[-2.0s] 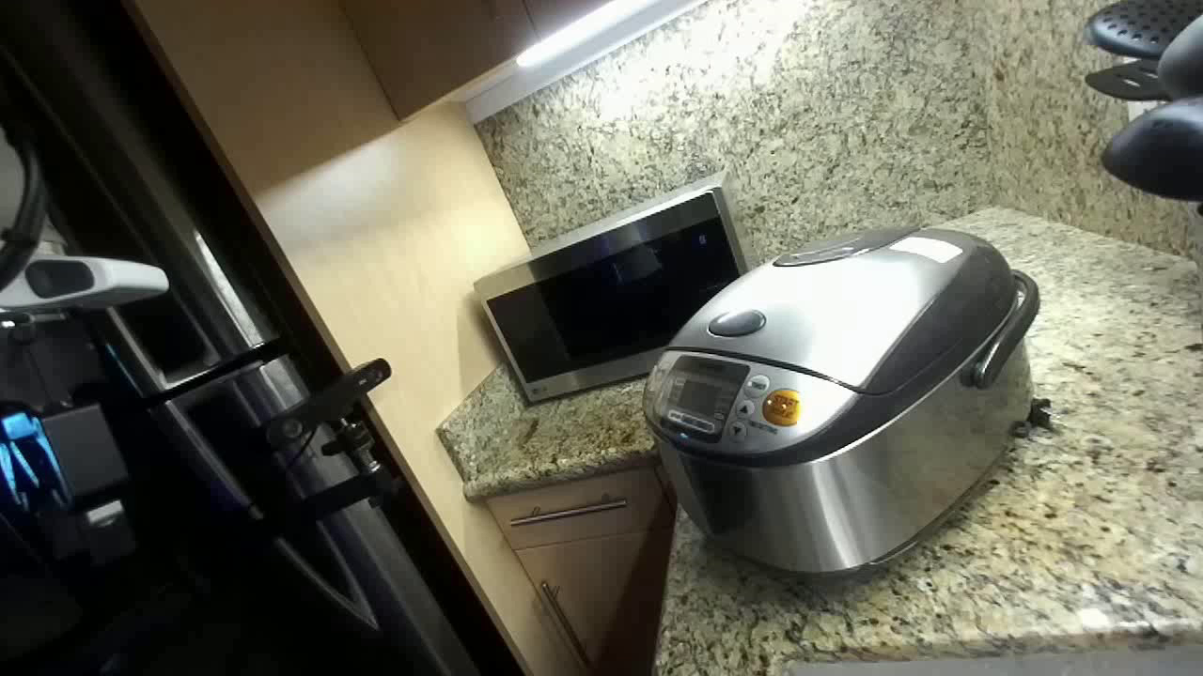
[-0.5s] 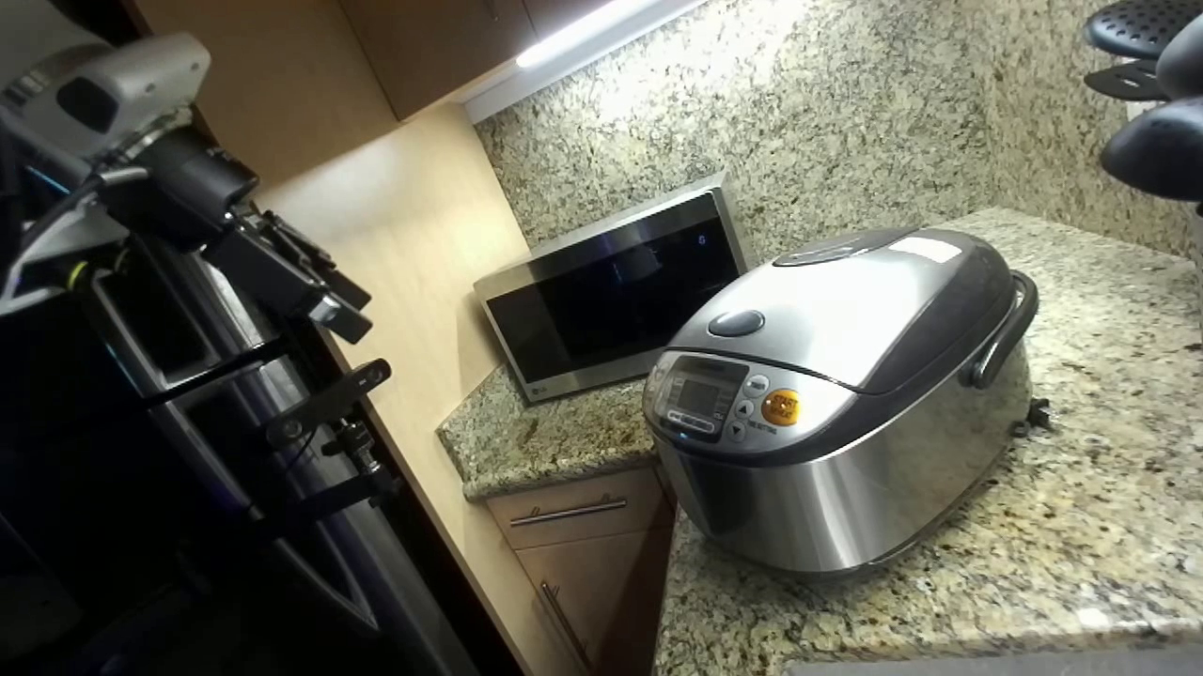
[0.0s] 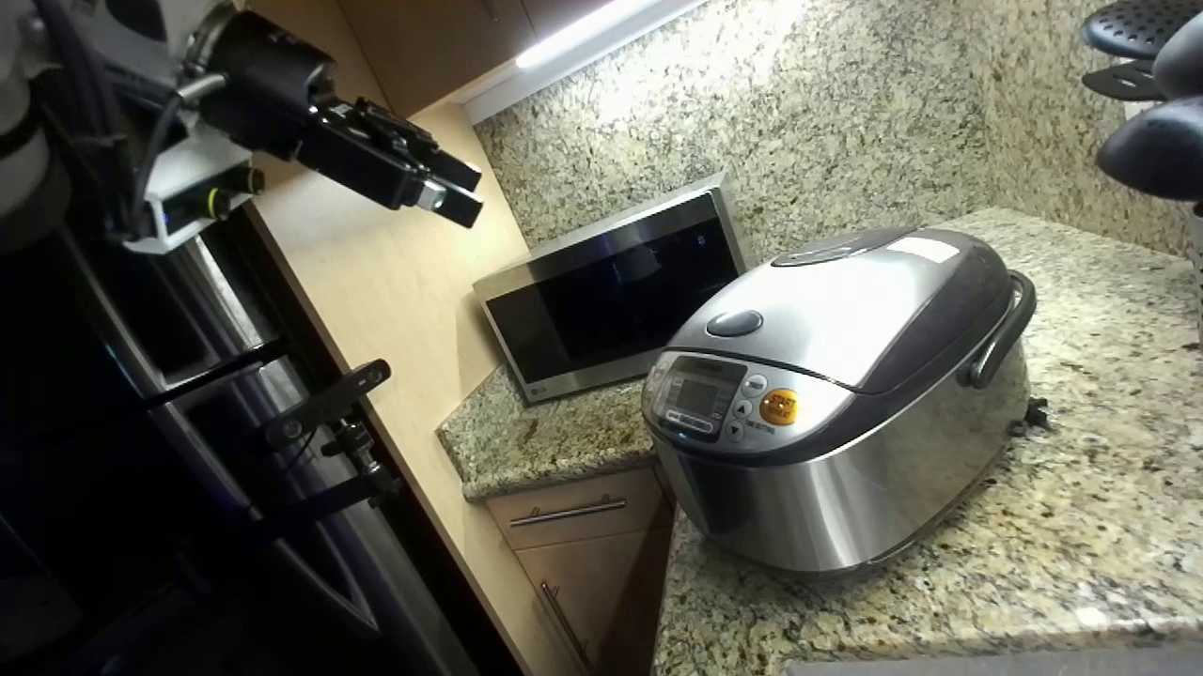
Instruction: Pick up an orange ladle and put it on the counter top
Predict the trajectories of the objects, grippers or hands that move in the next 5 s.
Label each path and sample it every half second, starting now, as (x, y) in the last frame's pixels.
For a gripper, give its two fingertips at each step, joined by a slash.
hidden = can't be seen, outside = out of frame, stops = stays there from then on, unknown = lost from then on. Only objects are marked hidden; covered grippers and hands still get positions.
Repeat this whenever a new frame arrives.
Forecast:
gripper: (479, 209)/(476, 183) (575, 99)/(576, 65) (598, 68)/(603, 27) (613, 35)/outside outside outside outside outside outside outside outside

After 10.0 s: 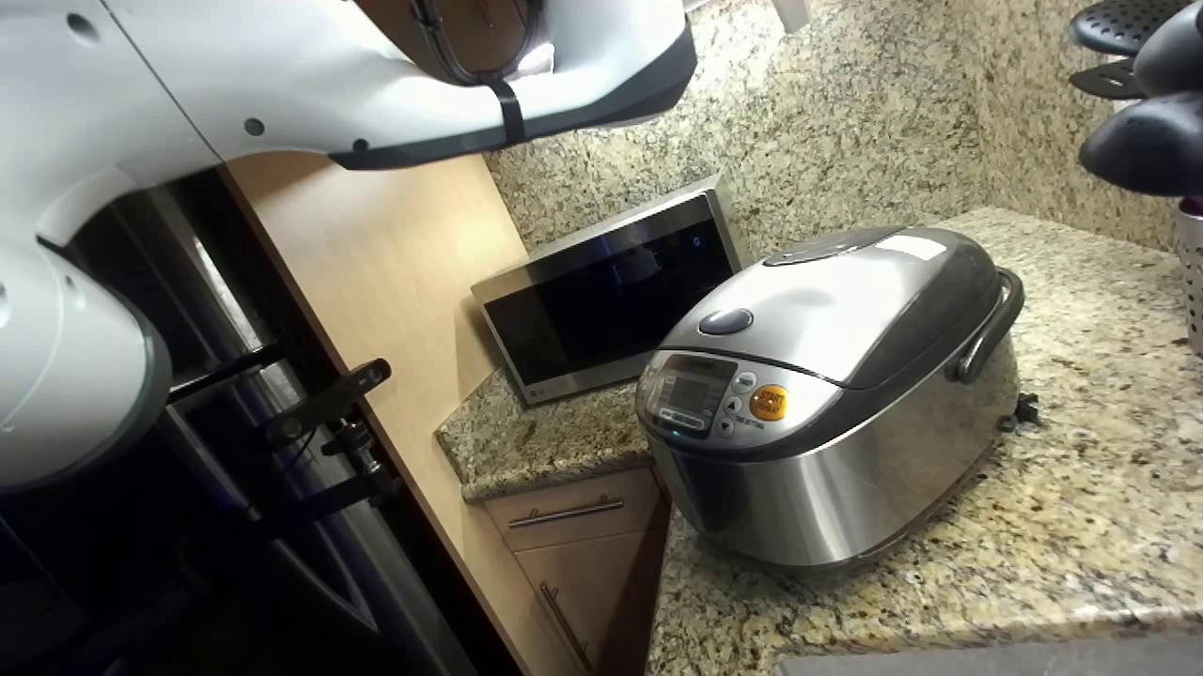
orange ladle: hidden hidden (1194, 26) (1191, 23) (1176, 20) (1165, 21) (1169, 23) (1132, 30) (985, 49) (914, 51) (840, 81)

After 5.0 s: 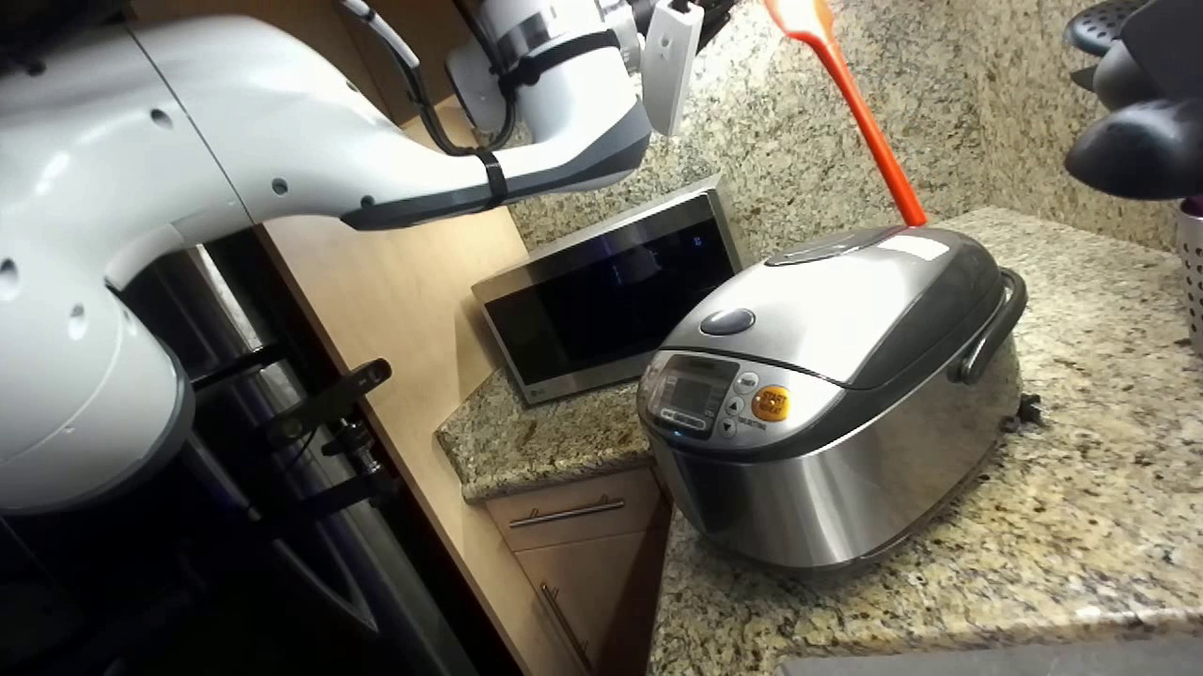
orange ladle: (840, 81) (780, 119) (743, 160) (718, 193) (729, 205) (757, 210) (759, 218) (745, 223) (736, 212) (720, 169) (687, 134)
gripper: outside (725, 41)/(723, 46) (683, 104)/(681, 107) (663, 127)/(661, 130) (682, 143)/(680, 147) (720, 143)/(718, 147) (723, 153)/(720, 156) (708, 153)/(705, 156) (699, 143)/(696, 147) (680, 92)/(678, 97) (627, 56)/(625, 62)

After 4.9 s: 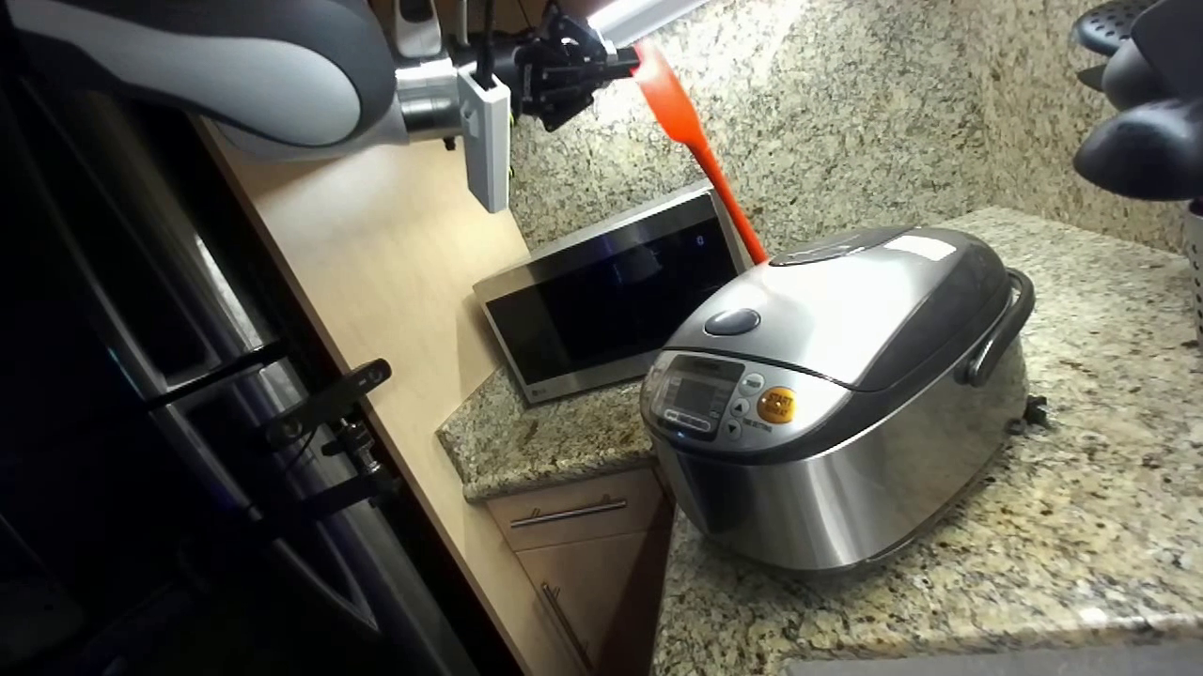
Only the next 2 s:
orange ladle: (692, 141) (656, 88) (613, 86) hidden hidden
gripper: (636, 63)/(634, 69) outside outside outside outside

